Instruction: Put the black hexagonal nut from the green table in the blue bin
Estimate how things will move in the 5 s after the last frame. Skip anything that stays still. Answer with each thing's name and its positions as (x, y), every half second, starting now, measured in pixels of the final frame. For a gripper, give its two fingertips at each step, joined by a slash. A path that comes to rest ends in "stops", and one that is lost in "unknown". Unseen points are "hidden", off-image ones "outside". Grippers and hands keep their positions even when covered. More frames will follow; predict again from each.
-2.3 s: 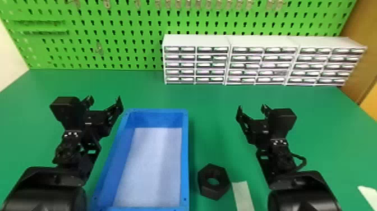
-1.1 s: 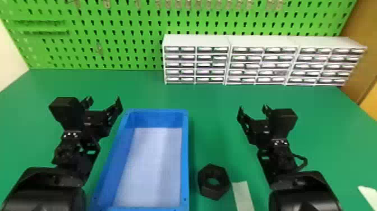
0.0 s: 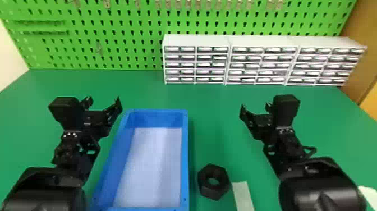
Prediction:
robot's right gripper: (244, 105)/(265, 104) (240, 105)/(265, 100) (232, 124)/(256, 116) (215, 146)/(236, 135) (212, 157)/(232, 143) (213, 165)/(232, 151) (214, 170)/(232, 156) (213, 174)/(231, 160) (214, 175)/(227, 164) (218, 172)/(223, 168) (218, 172)/(223, 168)

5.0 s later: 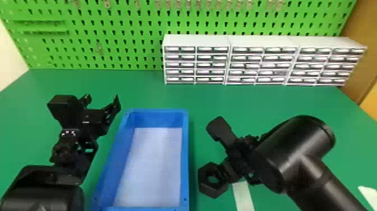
black hexagonal nut: (213, 180) (217, 161) (221, 142) (219, 120) (196, 115) (163, 126) (151, 141) (147, 152) (145, 160) (147, 165) (147, 167)
robot's right gripper: (218, 172)/(223, 168) (222, 164)/(227, 160) (226, 136)/(232, 132) (227, 112)/(233, 108) (203, 106)/(209, 101) (165, 118)/(171, 112) (154, 132)/(159, 126) (151, 143)/(156, 137) (149, 152)/(154, 146) (147, 157)/(159, 141) (146, 162)/(165, 135)

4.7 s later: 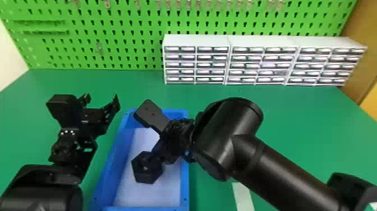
robot's right gripper: (146, 160)/(162, 138) (146, 161)/(166, 135) (152, 141)/(174, 117) (174, 110)/(199, 92) (194, 87)/(221, 74) (215, 81)/(244, 73) (225, 91)/(254, 87) (236, 101)/(265, 101) (239, 104)/(269, 105) (241, 105)/(271, 106) (241, 106)/(272, 108)

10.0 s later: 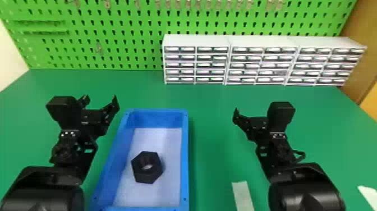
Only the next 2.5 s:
robot's right gripper: (238, 108)/(268, 108) (240, 105)/(270, 105) (242, 103)/(272, 103) (245, 102)/(275, 103) stops

